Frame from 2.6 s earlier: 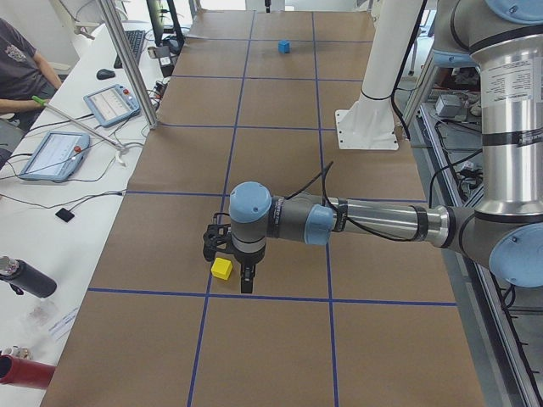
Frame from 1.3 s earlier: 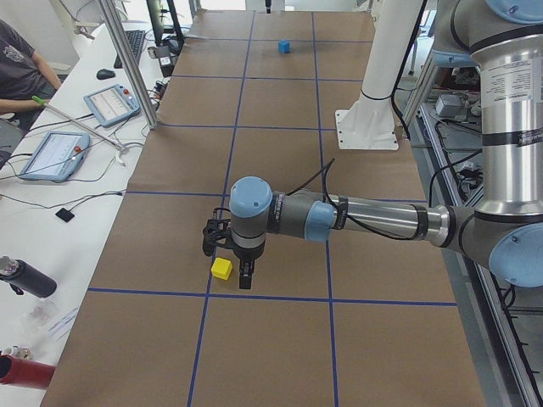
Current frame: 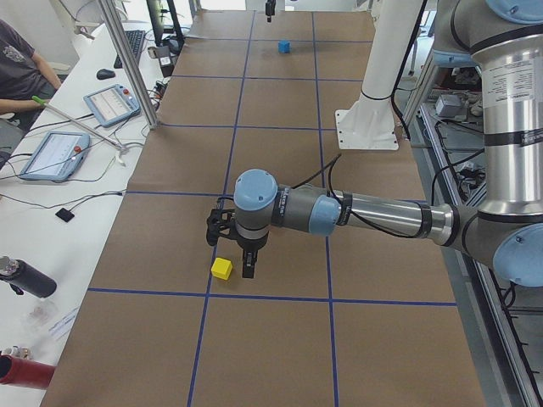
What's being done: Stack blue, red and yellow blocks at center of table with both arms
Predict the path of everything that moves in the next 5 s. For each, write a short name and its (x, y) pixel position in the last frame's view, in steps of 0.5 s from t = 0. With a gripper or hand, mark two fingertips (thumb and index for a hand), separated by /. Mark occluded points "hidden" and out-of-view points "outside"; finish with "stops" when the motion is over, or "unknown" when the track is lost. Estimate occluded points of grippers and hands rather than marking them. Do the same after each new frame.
blue block: (284, 47) (284, 47) (284, 47) (284, 47) (284, 47) (284, 47) (281, 49) (273, 55) (265, 62) (262, 75) (261, 90)
hand on the left: (46, 102)/(49, 105) (46, 102)/(49, 105) (46, 102)/(49, 105) (46, 102)/(49, 105) (46, 102)/(49, 105) (46, 102)/(49, 105) (44, 94)/(48, 98) (39, 72)/(44, 76) (34, 50)/(40, 54) (30, 41)/(36, 44) (25, 38)/(32, 42)
robot's left gripper: (248, 272)/(252, 243) (249, 269)/(253, 240) (251, 265)/(255, 235) stops
robot's right gripper: (271, 27)/(274, 21) (273, 37)/(280, 32) (276, 43)/(284, 37) (277, 46)/(285, 40) (278, 47)/(286, 42) (280, 50)/(288, 44) (282, 51)/(288, 47) (276, 52)/(280, 49) (263, 63)/(267, 59) (259, 82)/(262, 77) (261, 98)/(263, 93)

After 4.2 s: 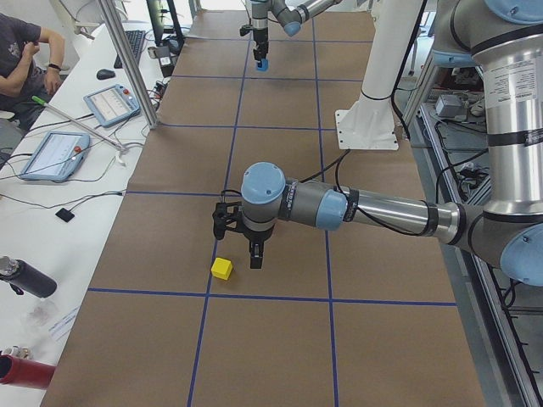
blue block: (262, 64) (261, 80) (261, 96) (259, 105) (257, 110) (254, 114) (253, 117) (253, 120) stops
hand on the left: (32, 42)/(38, 46) (28, 40)/(35, 43) (24, 38)/(31, 41) stops
robot's right gripper: (261, 68)/(265, 65) (259, 88)/(262, 83) (261, 104)/(262, 98) (257, 113)/(259, 107) (254, 118)/(256, 112) (253, 120)/(255, 114) (251, 124)/(253, 118) (252, 126)/(253, 119) stops

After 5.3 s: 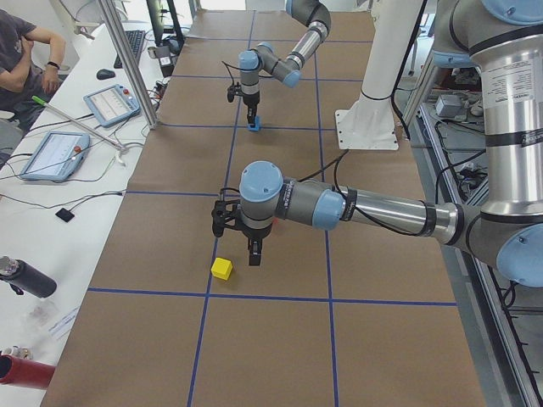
hand on the left: (24, 36)/(32, 42) (32, 40)/(41, 44) (44, 49)/(53, 53) (58, 77)/(63, 81) (52, 87)/(57, 92) (47, 96)/(52, 101) stops
hand on the right: (43, 85)/(46, 93) (46, 83)/(49, 91) (51, 81)/(54, 86) (60, 76)/(63, 81) (60, 78)/(63, 82) (60, 81)/(63, 84) (59, 83)/(62, 86) stops
robot's left gripper: (253, 260)/(255, 231) (253, 260)/(255, 231) (254, 257)/(254, 228) (259, 237)/(255, 213) (261, 218)/(262, 197) (259, 214)/(269, 196) (261, 218)/(275, 202) (259, 220)/(274, 205) (257, 221)/(272, 206) (258, 222)/(272, 207) (259, 224)/(274, 210)
robot's right gripper: (254, 128)/(255, 122) (254, 129)/(255, 122) (252, 129)/(254, 117) (255, 113)/(257, 103) (259, 103)/(261, 94) (259, 102)/(261, 92) (260, 97)/(262, 88) stops

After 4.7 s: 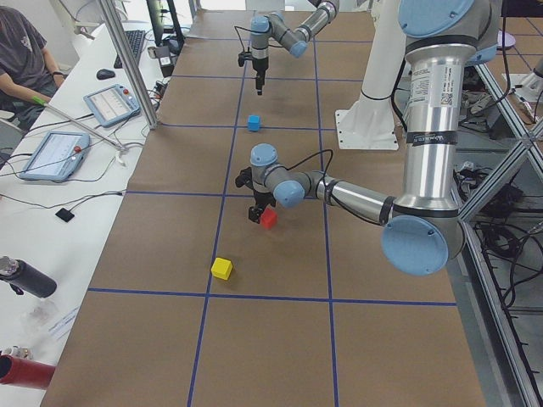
red block: (267, 218) (268, 208) (270, 198) (270, 188) (264, 162) (257, 137) (251, 113) stops
robot's left gripper: (258, 223)/(273, 208) (260, 225)/(274, 211) (267, 220)/(275, 211) (263, 179)/(268, 169) (256, 142)/(259, 133) (251, 123)/(253, 115) stops
robot's right gripper: (261, 97)/(263, 87) (261, 97)/(263, 87) (261, 97)/(263, 88) (260, 93)/(262, 83) (256, 80)/(258, 71) (255, 63)/(256, 55) (256, 55)/(257, 48) stops

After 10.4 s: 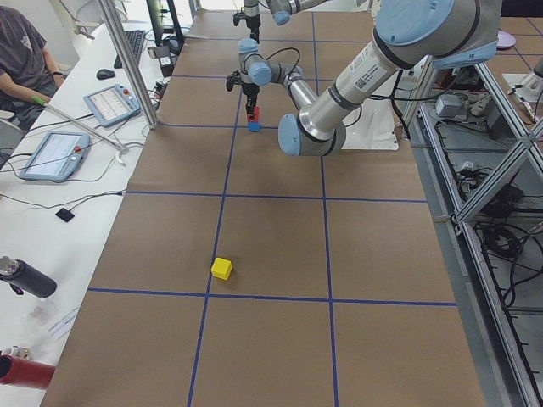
robot's left gripper: (252, 120)/(254, 113) (253, 121)/(256, 113) (252, 120)/(256, 108) (252, 120)/(256, 107) (242, 150)/(249, 135) (219, 207)/(230, 190) (200, 260)/(214, 240) (200, 276)/(214, 256) (204, 273)/(218, 253) (214, 277)/(227, 256) (220, 278)/(229, 263)

